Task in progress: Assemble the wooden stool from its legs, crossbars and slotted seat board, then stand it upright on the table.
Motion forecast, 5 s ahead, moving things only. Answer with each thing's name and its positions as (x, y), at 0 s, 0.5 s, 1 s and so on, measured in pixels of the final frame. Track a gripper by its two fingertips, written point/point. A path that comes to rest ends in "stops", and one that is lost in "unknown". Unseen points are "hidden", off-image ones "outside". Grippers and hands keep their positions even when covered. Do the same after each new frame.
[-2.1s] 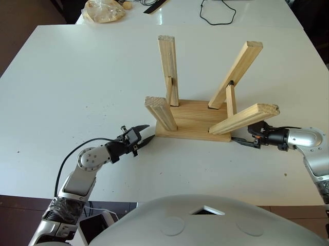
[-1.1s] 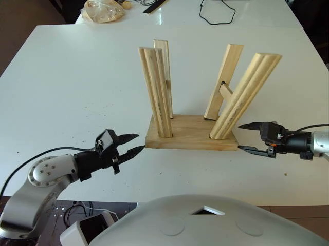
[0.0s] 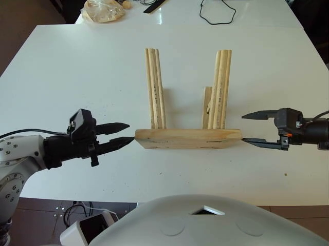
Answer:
wooden stool: (189, 107) (188, 108) (188, 108) (190, 106) (190, 106) (191, 107) (190, 106) (187, 108) (187, 109) (202, 97) (202, 133)
left gripper: (130, 126)/(135, 138) (129, 136)/(134, 147) (141, 142)/(145, 154) (144, 137)/(149, 148) (145, 138)/(150, 149) (149, 139)/(154, 148) (148, 142)/(154, 151) (143, 150)/(149, 161) (135, 153)/(140, 165) (121, 139)/(127, 154) (130, 170)/(137, 184)
right gripper: (241, 117)/(241, 139) (237, 130)/(236, 149) (228, 137)/(226, 154) (224, 135)/(222, 152) (221, 138)/(218, 154) (220, 138)/(218, 151) (223, 139)/(221, 150) (236, 142)/(234, 154) (250, 134)/(249, 143) (270, 160)/(266, 172) (267, 198)/(285, 212)

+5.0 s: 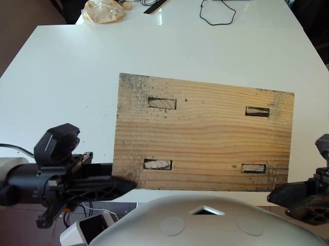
wooden stool: (202, 133) (188, 80) (196, 55) (194, 59) (184, 60) (175, 62) (172, 65) (179, 84) (186, 101) (189, 105) (190, 104)
left gripper: (130, 170)/(137, 184) (143, 123)/(150, 127) (174, 93)/(180, 94) (179, 114)/(187, 114) (175, 90)/(182, 93) (170, 67)/(178, 72) (172, 62)/(178, 70) (176, 92)/(181, 103) (172, 109)/(176, 121) (143, 82)/(149, 95) (118, 67)/(128, 79)
right gripper: (267, 198)/(285, 212) (247, 171)/(261, 179) (231, 165)/(242, 175) (221, 156)/(229, 165) (221, 100)/(222, 107) (221, 43)/(215, 50) (212, 33)/(206, 40) (219, 66)/(214, 75) (229, 88)/(227, 98) (241, 83)/(238, 93) (239, 84)/(234, 94)

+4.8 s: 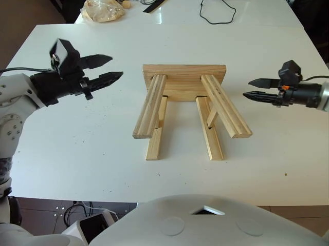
wooden stool: (189, 105) (190, 104) (191, 104) (192, 102) (193, 94) (190, 79) (188, 76) (186, 79) stops
left gripper: (113, 58)/(123, 73) (125, 81)/(135, 89) (136, 87)/(145, 95) (143, 90)/(151, 98) (141, 84)/(150, 91) (134, 64)/(144, 72) (125, 45)/(137, 58) (116, 35)/(129, 53) (105, 56)/(119, 67) (94, 76)/(109, 81) (98, 88)/(113, 90)
right gripper: (248, 83)/(243, 94) (226, 84)/(222, 95) (219, 84)/(216, 94) (222, 79)/(216, 89) (231, 60)/(221, 73) (239, 33)/(227, 47) (244, 24)/(232, 42) (249, 28)/(238, 50) (258, 42)/(245, 57) (267, 57)/(252, 64) (264, 69)/(248, 73)

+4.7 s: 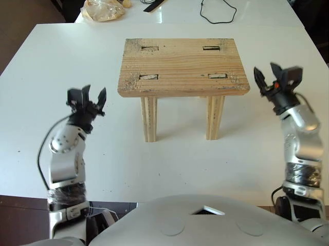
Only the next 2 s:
left gripper: (90, 85)/(105, 87) (104, 90)/(118, 92) (118, 95)/(131, 96) (120, 91)/(133, 93) (120, 90)/(134, 92)
right gripper: (271, 63)/(254, 67) (259, 74)/(244, 77) (247, 85)/(234, 88) (252, 78)/(240, 78) (234, 63)/(222, 67)

